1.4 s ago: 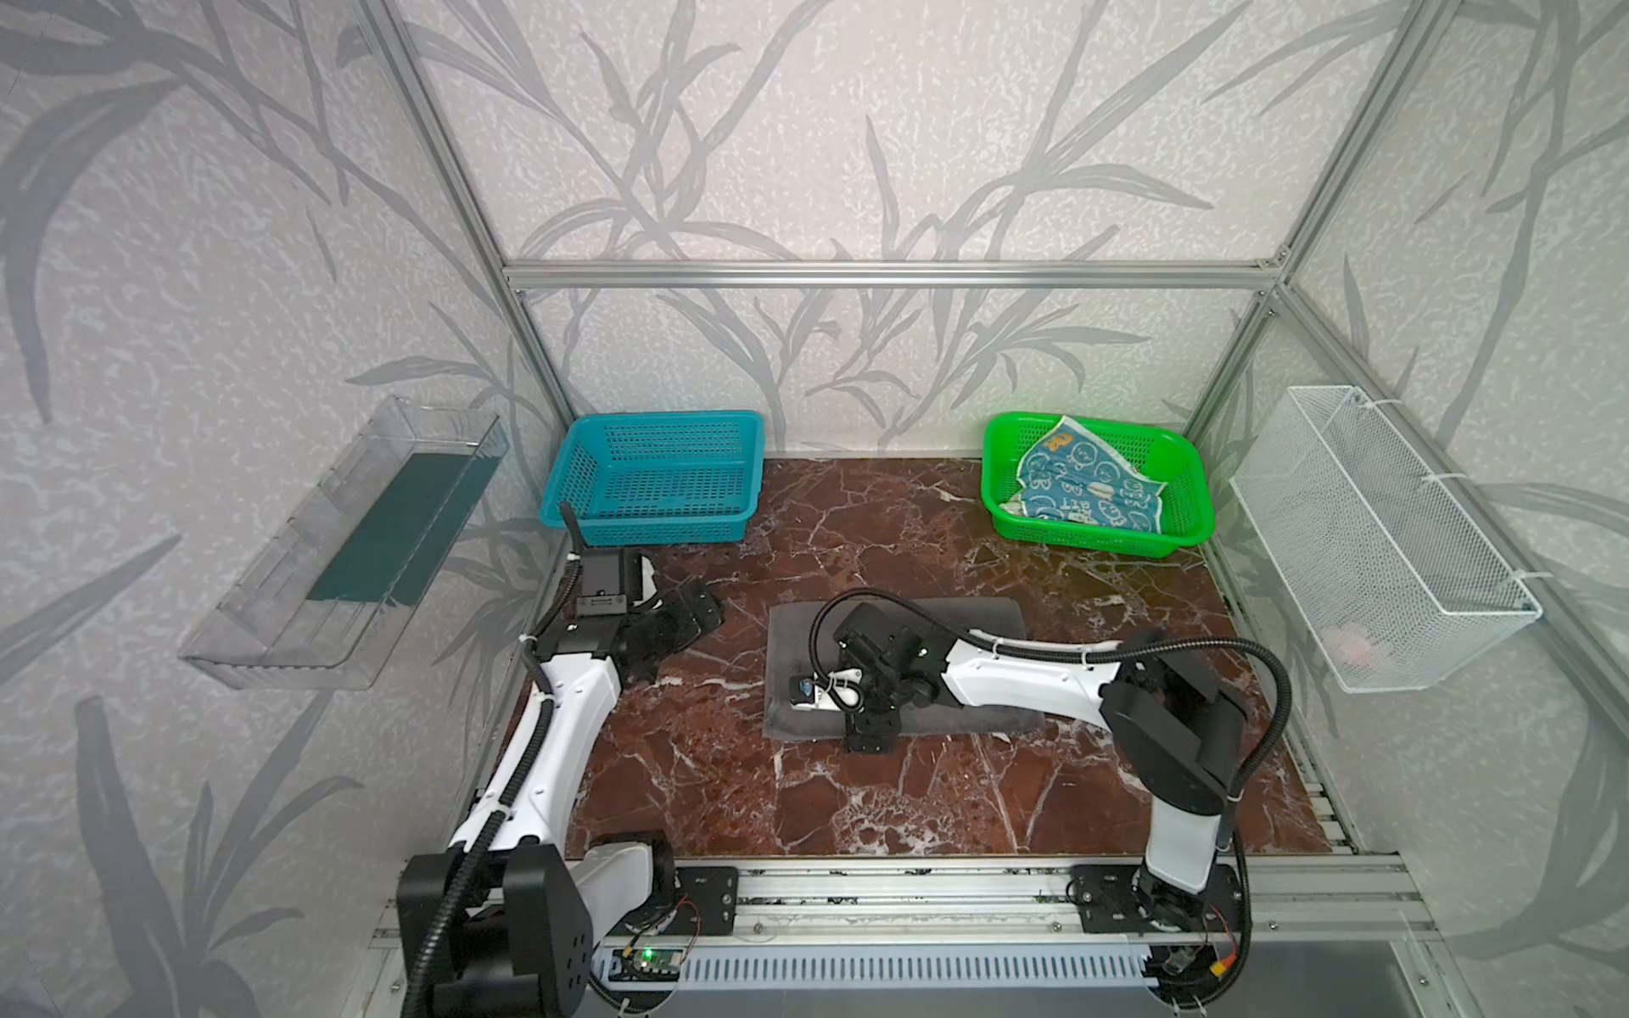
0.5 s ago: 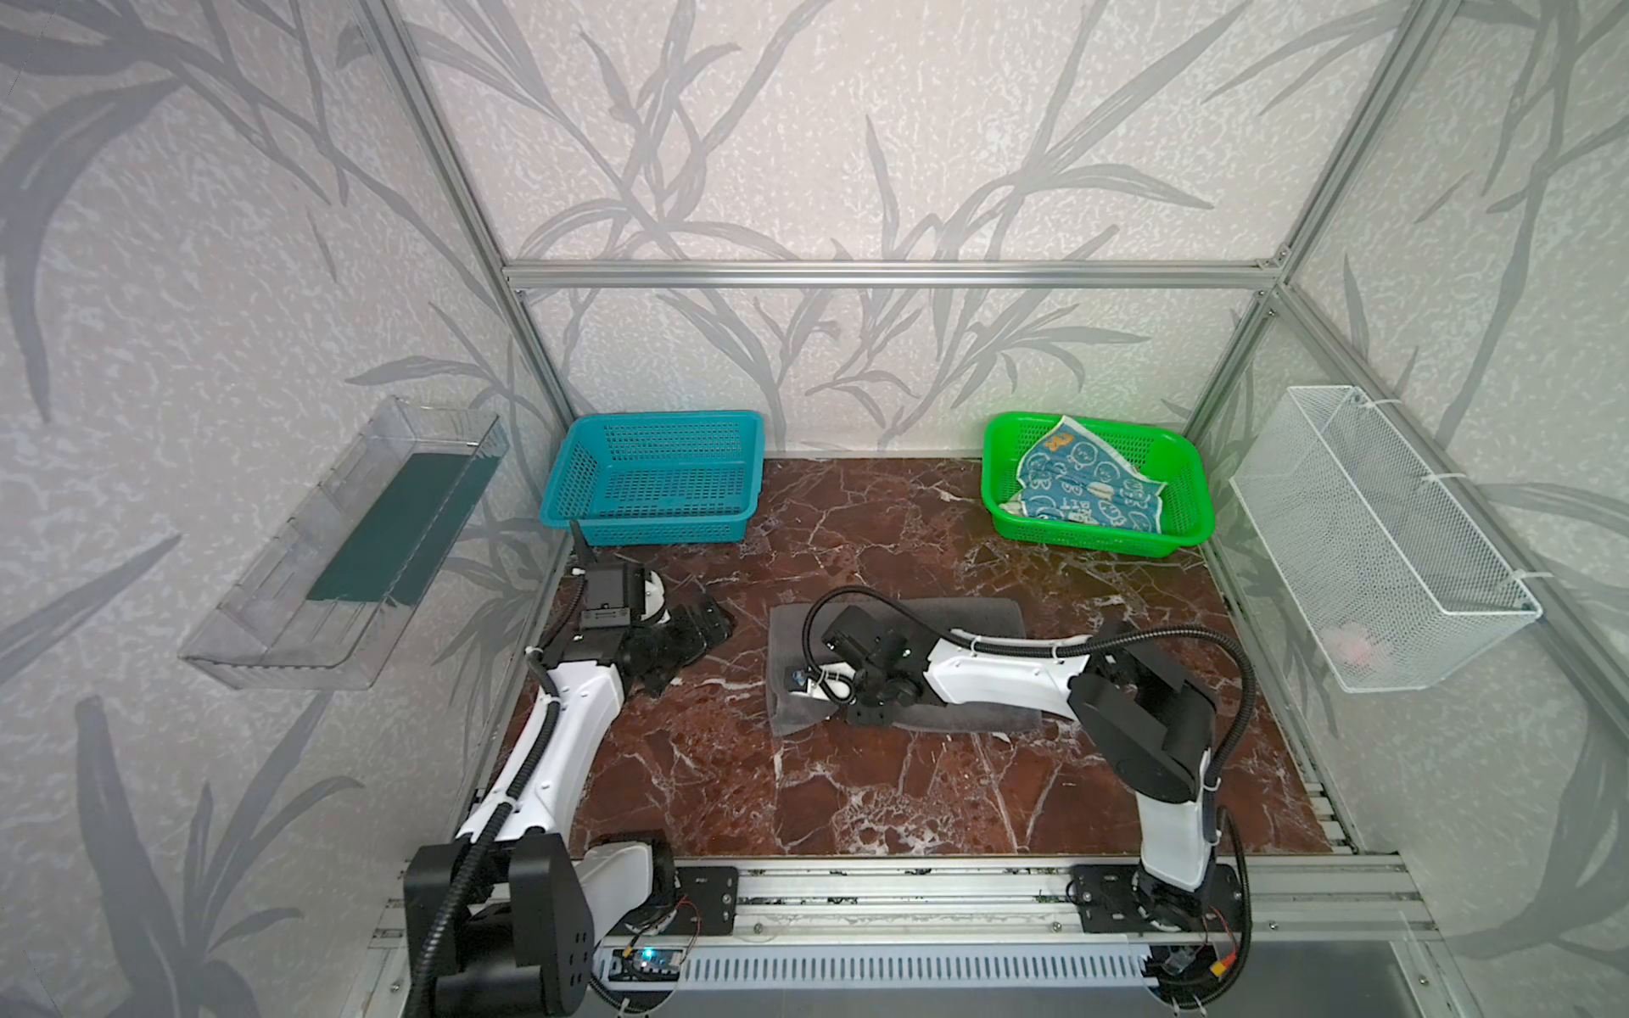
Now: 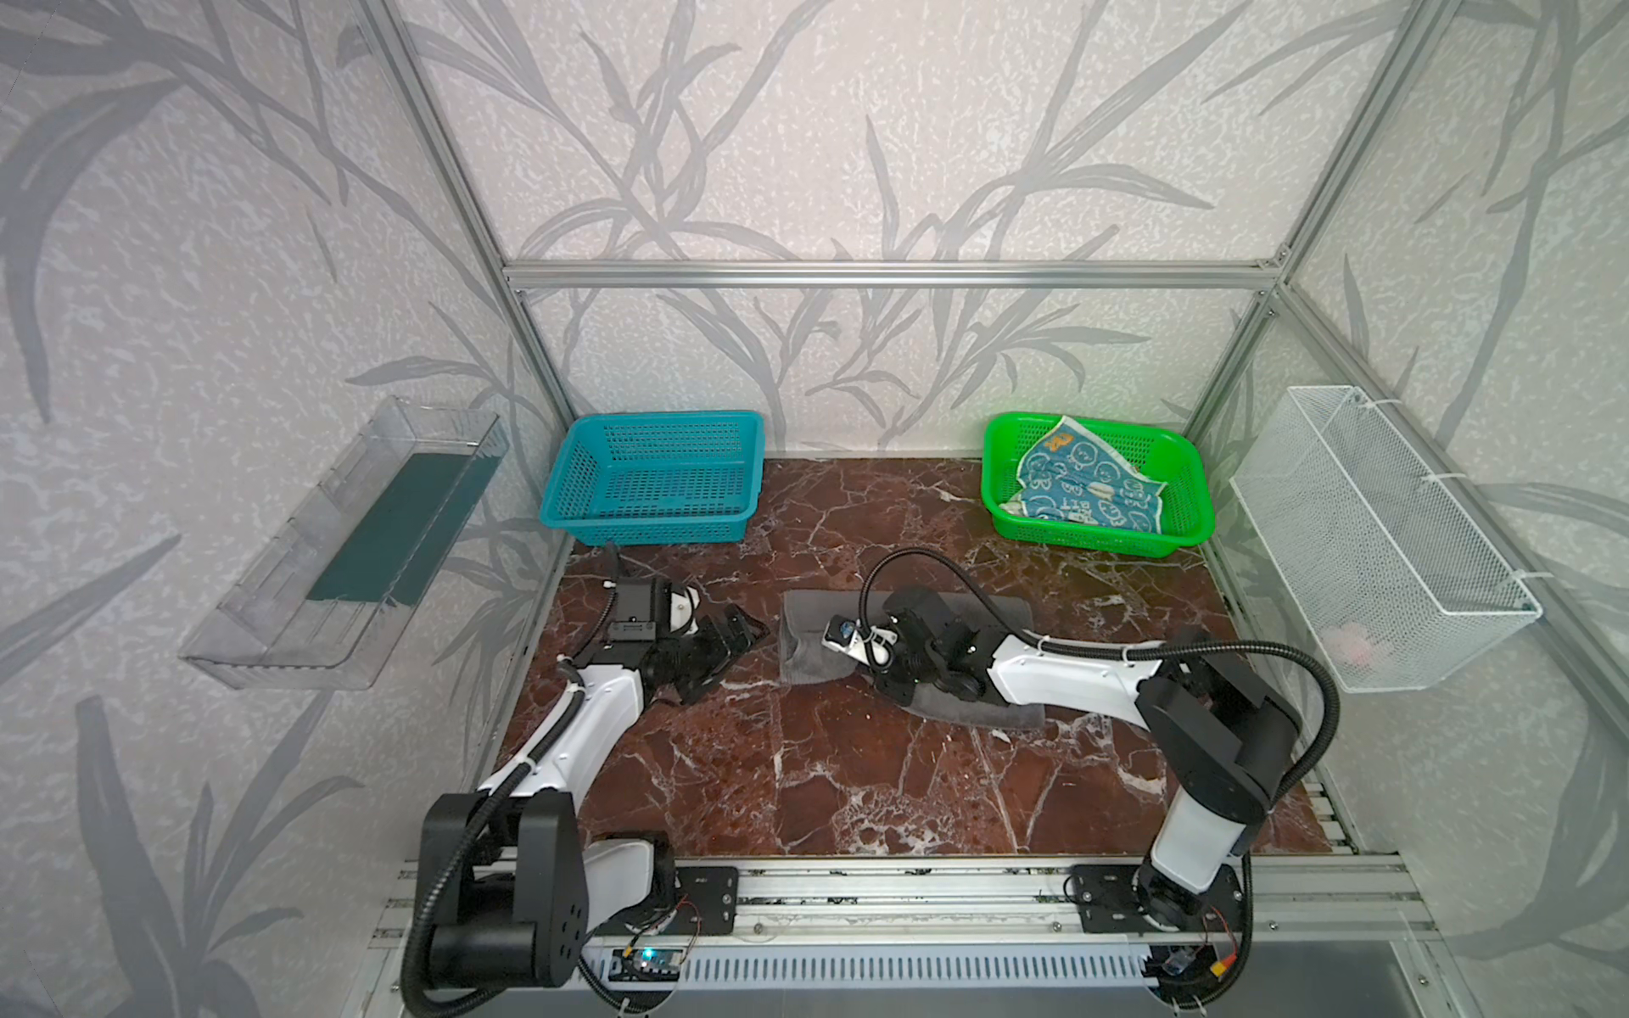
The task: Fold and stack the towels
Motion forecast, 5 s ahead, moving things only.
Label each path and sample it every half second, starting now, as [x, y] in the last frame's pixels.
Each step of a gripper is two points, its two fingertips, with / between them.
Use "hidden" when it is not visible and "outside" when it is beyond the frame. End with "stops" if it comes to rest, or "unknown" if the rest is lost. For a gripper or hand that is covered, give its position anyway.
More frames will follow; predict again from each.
grey towel: [911, 659] [911, 659] [911, 659] [909, 661] [907, 662] [900, 666] [882, 628] [858, 547] [806, 491] [769, 479] [745, 482]
robot's left gripper: [729, 671]/[768, 631] [763, 651]/[793, 609] [789, 659]/[811, 622] [804, 642]/[804, 641] [799, 644]/[800, 642] [796, 651]/[798, 649] [801, 576]/[803, 575] [801, 477]/[804, 477] [746, 418]/[748, 417] [680, 431]/[683, 431] [649, 433]/[652, 433]
robot's right gripper: [855, 669]/[856, 663] [854, 672]/[856, 666] [853, 672]/[855, 666] [847, 689]/[858, 656] [828, 685]/[840, 656] [806, 686]/[811, 680] [828, 680]/[852, 653] [878, 676]/[922, 629] stops

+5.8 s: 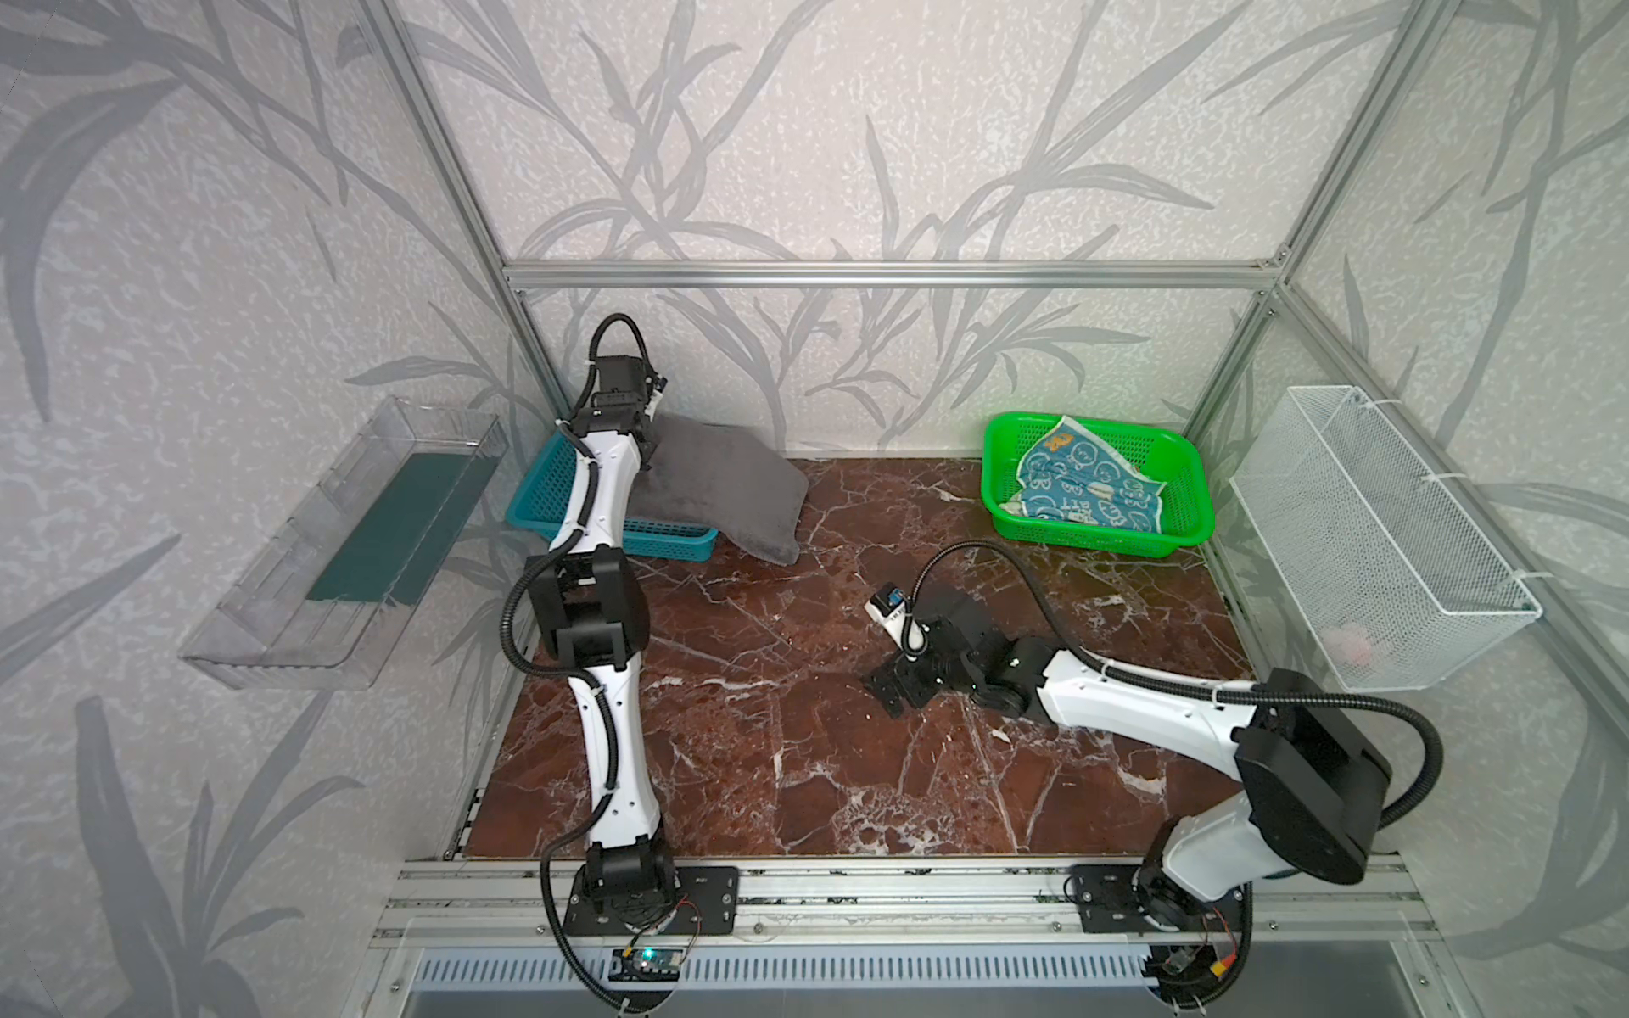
grey towel: [720, 484] [700, 478] [686, 480] [657, 484] [631, 488] [622, 488] [621, 486] [621, 486] [626, 485] [642, 484] [656, 482]
teal plastic basket: [624, 489] [624, 489] [624, 489] [625, 489] [626, 489] [626, 489] [626, 489] [626, 489] [635, 487] [654, 485] [665, 484]
robot's left gripper: [608, 440]/[610, 442] [577, 434]/[579, 436] [572, 448]/[575, 450] [561, 446]/[563, 447] [542, 440]/[568, 456] [549, 419]/[598, 439] [656, 452]/[675, 457] [690, 492]/[695, 492] [722, 498]/[724, 497] [755, 484]/[757, 483] [748, 464]/[782, 456]
robot's right gripper: [863, 680]/[907, 638] [859, 684]/[903, 643] [856, 684]/[900, 642] [858, 687]/[902, 645] [858, 687]/[902, 645] [859, 687]/[902, 646] [872, 693]/[916, 651] [883, 685]/[929, 646] [932, 631]/[986, 606] [993, 583]/[1056, 572] [1022, 495]/[1081, 495]

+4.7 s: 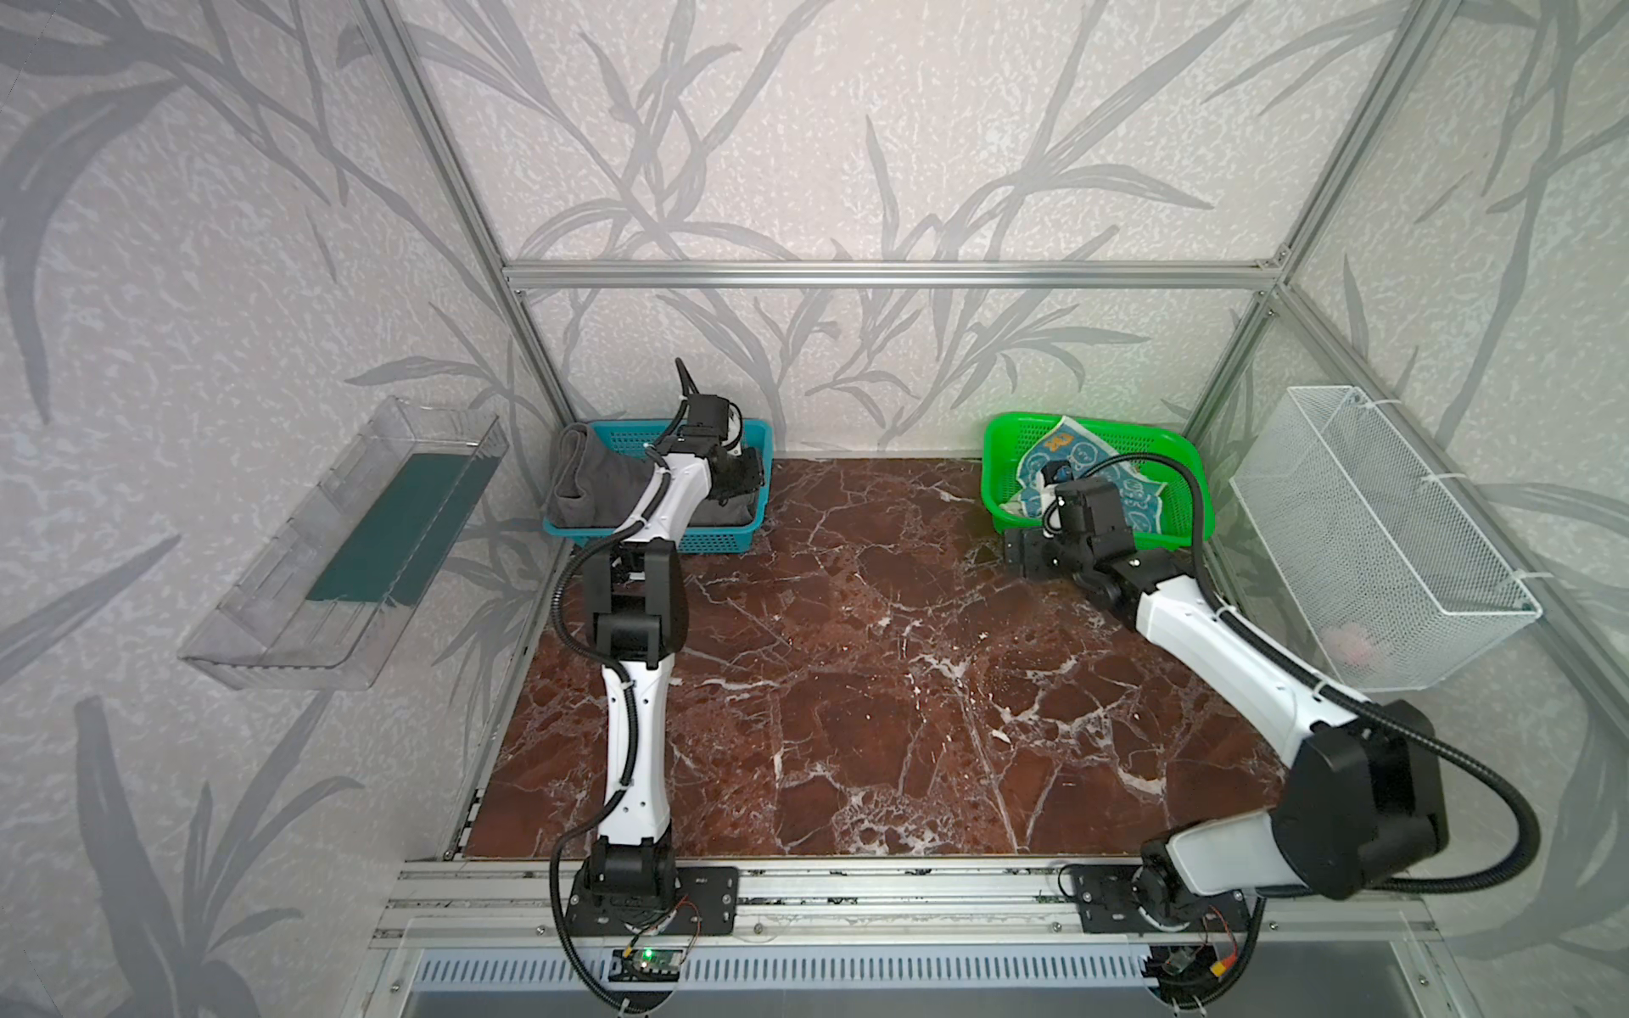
blue and cream rabbit towel: [1084, 481] [1084, 481] [1084, 481] [1083, 481] [1073, 481] [1047, 487] [966, 543] [923, 625] [932, 652] stops
robot's left gripper: [752, 480]/[761, 478] [760, 440]/[811, 434] [786, 501]/[840, 506] [787, 509]/[841, 517] [788, 510]/[842, 517] [790, 505]/[844, 514] [780, 500]/[835, 522] [784, 576]/[827, 598] [844, 643]/[883, 658] [890, 670]/[930, 676] [912, 713]/[946, 714]
robot's right gripper: [1007, 540]/[1069, 535] [1023, 487]/[1079, 488] [1033, 476]/[1082, 480] [1028, 500]/[1064, 504] [1052, 503]/[1053, 503] [1059, 457]/[1061, 457] [993, 463]/[994, 462] [954, 614]/[955, 614] [959, 580]/[977, 588] [983, 554]/[1025, 551] [1001, 608]/[1040, 597]

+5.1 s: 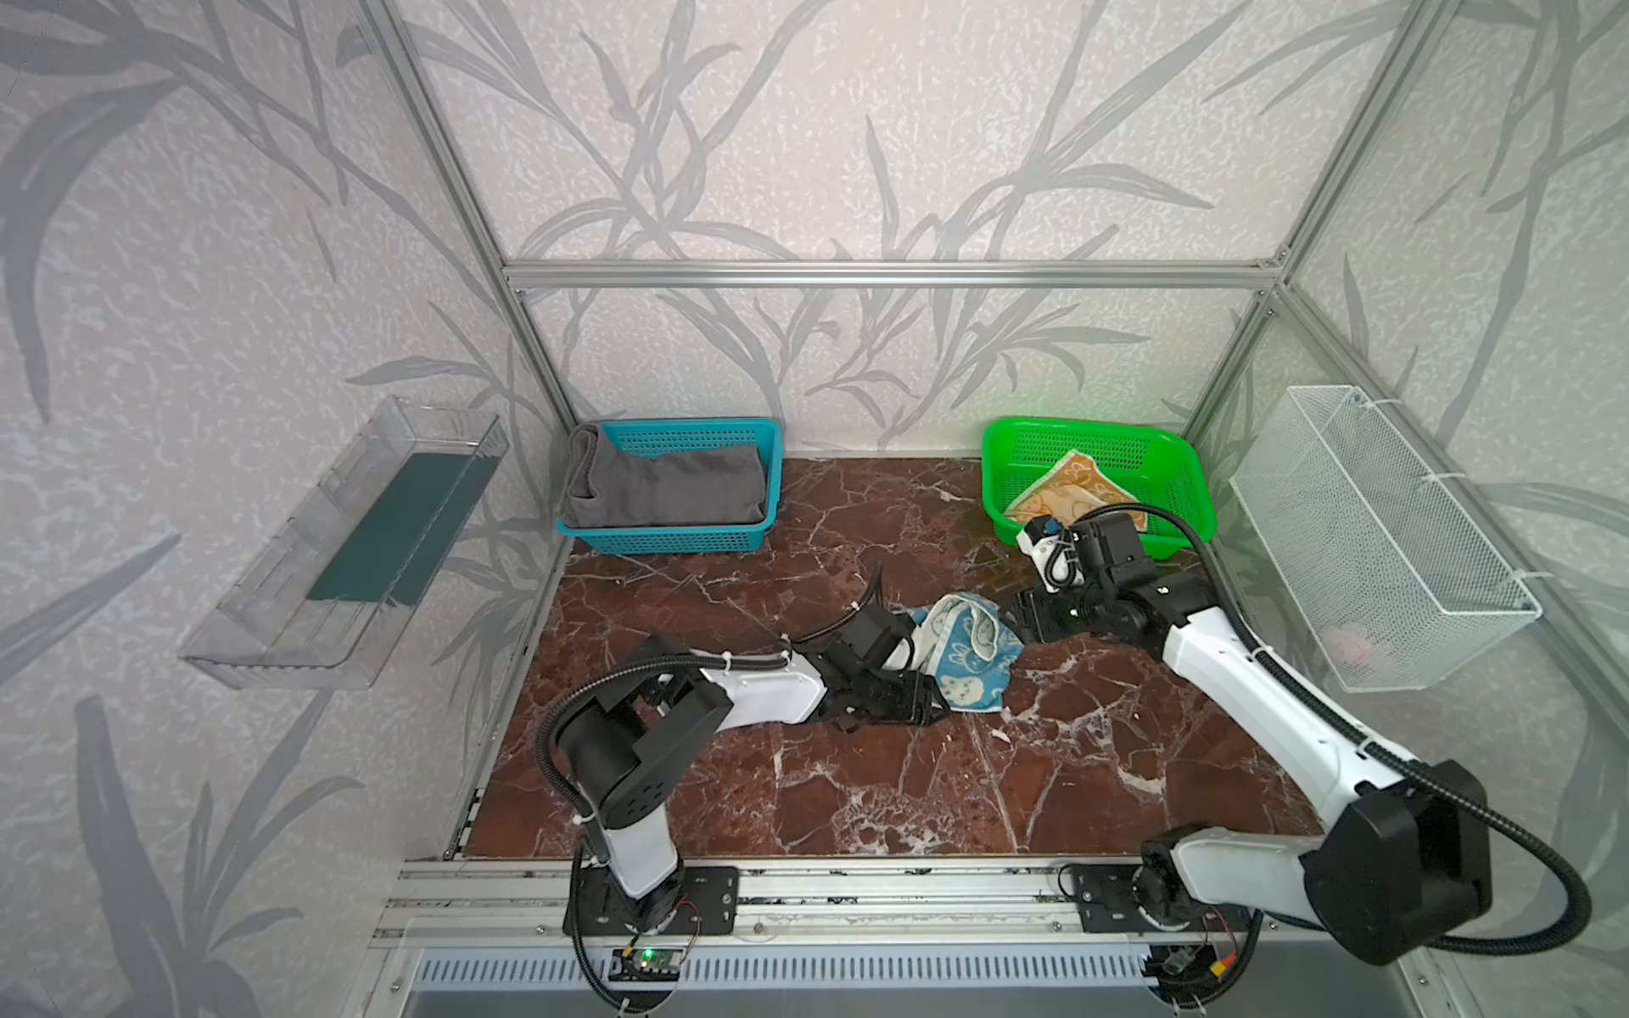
blue and cream rabbit towel: [934, 652] [934, 652] [937, 652] [938, 653] [939, 654] [924, 622] [909, 583] [924, 585] [942, 624] [896, 584] [900, 553]
robot's left gripper: [915, 712]/[948, 713] [928, 702]/[951, 700] [933, 695]/[948, 693] [934, 695]/[949, 693] [939, 701]/[942, 701] [930, 677]/[932, 677] [853, 531]/[855, 532] [832, 491]/[834, 494] [827, 487]/[829, 489] [819, 474]/[820, 475] [803, 457]/[804, 459]
robot's right gripper: [1001, 615]/[1037, 606] [965, 635]/[992, 624] [960, 621]/[982, 615] [958, 617]/[979, 610] [966, 616]/[973, 614] [984, 598]/[985, 598] [1041, 506]/[1043, 504] [1116, 494]/[1118, 492] [1052, 472]/[1054, 470] [999, 469]/[1001, 468] [1064, 456]/[1066, 454]

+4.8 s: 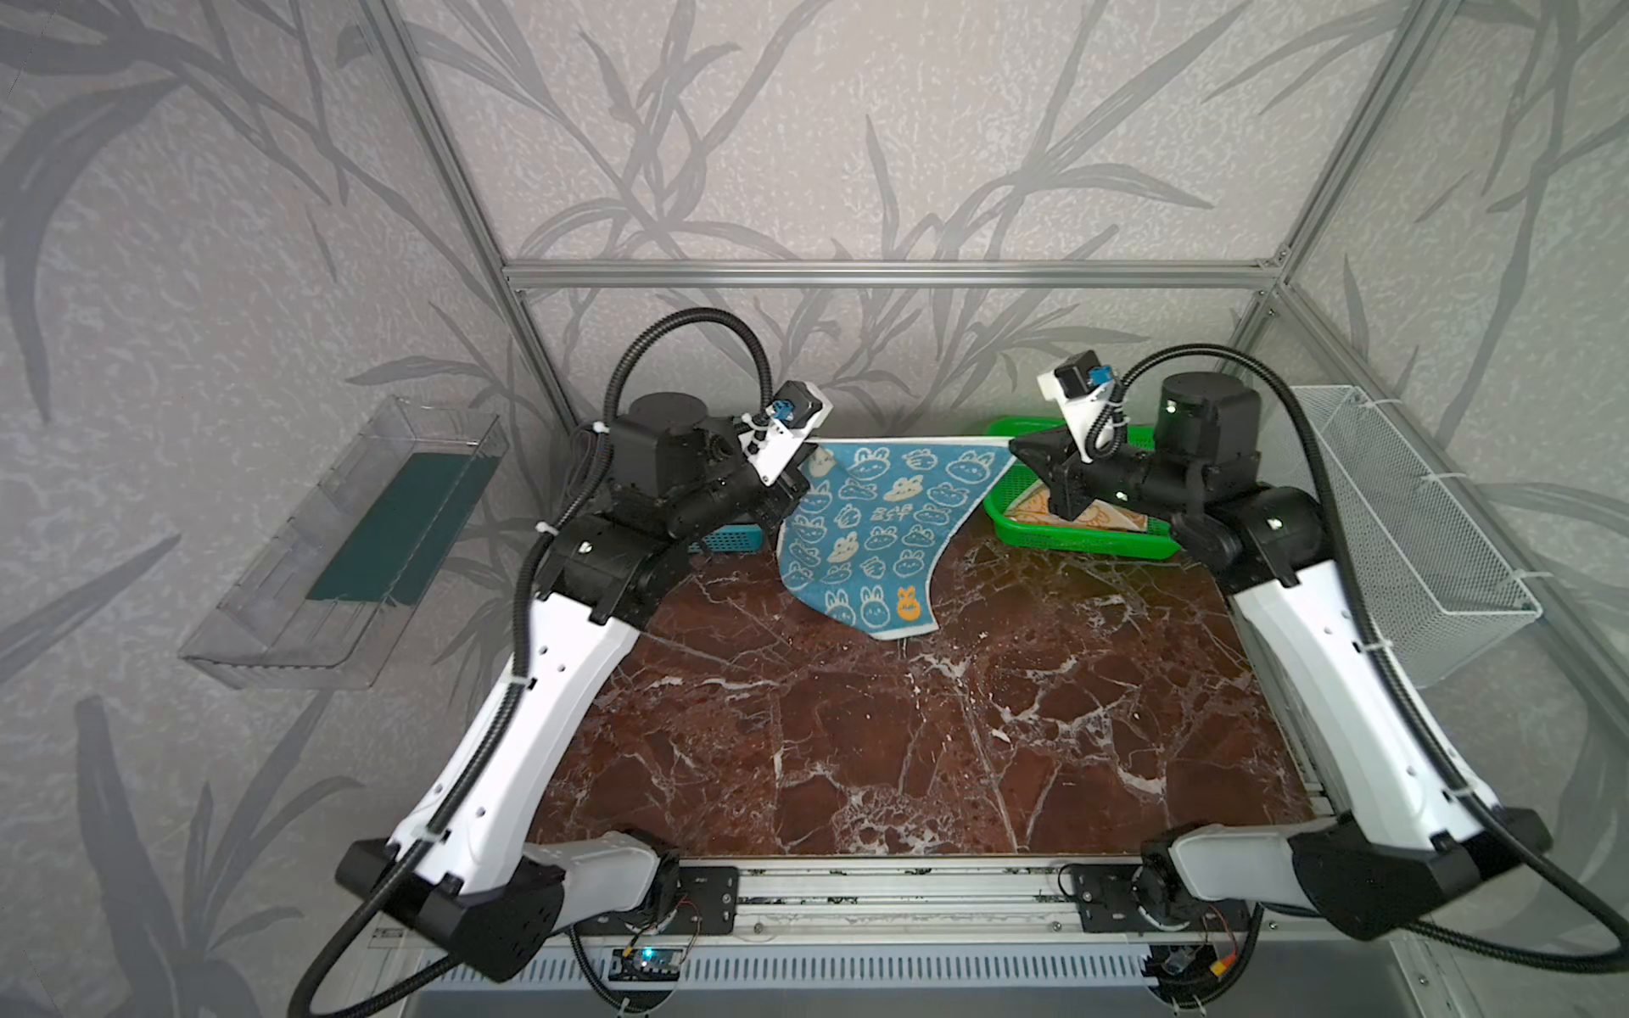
blue and cream rabbit towel: [881, 524] [929, 596] [896, 665] [892, 664] [891, 661] [891, 667] stops
robot's left gripper: [809, 439]/[810, 440] [799, 493]/[800, 495] [823, 489]/[825, 491] [824, 521]/[825, 522] [824, 599]/[824, 599] [821, 629]/[822, 630] [823, 669]/[824, 670] [804, 677]/[827, 699] [802, 646]/[830, 665] [835, 669]/[837, 669] [824, 707]/[825, 707]
robot's right gripper: [1018, 443]/[1019, 441] [1092, 495]/[1094, 492] [1012, 486]/[1014, 485] [987, 507]/[988, 507] [981, 597]/[982, 596] [982, 647]/[983, 646] [980, 677]/[980, 676] [983, 724]/[989, 704] [972, 715]/[986, 686] [955, 694]/[959, 692] [962, 717]/[966, 715]

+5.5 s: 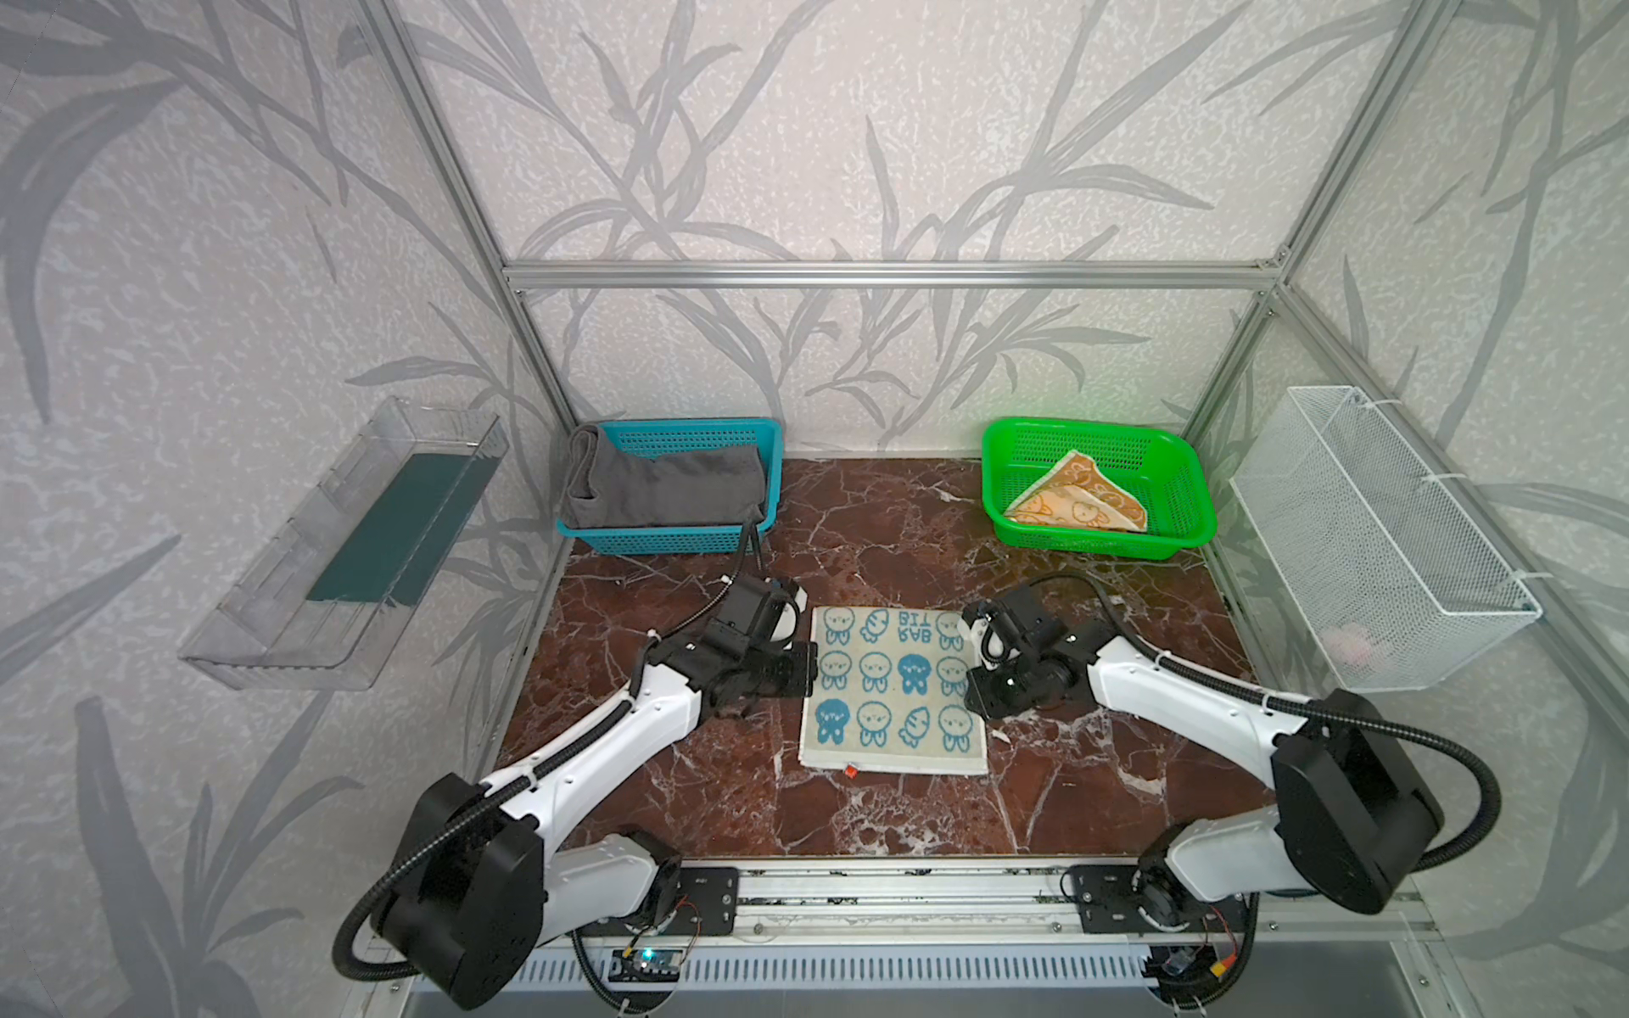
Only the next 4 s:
robot's left gripper: [813, 670]/[815, 670] [830, 615]/[831, 615] [839, 620]/[840, 620] [823, 582]/[845, 579] [800, 598]/[832, 590] [802, 602]/[830, 593] [816, 606]/[830, 602] stops
robot's right gripper: [967, 703]/[977, 700] [963, 612]/[965, 612] [971, 621]/[973, 621] [963, 590]/[988, 590] [971, 610]/[995, 617] [965, 605]/[977, 610] [965, 606]/[973, 609] [964, 605]/[973, 608] [970, 610]/[984, 615]

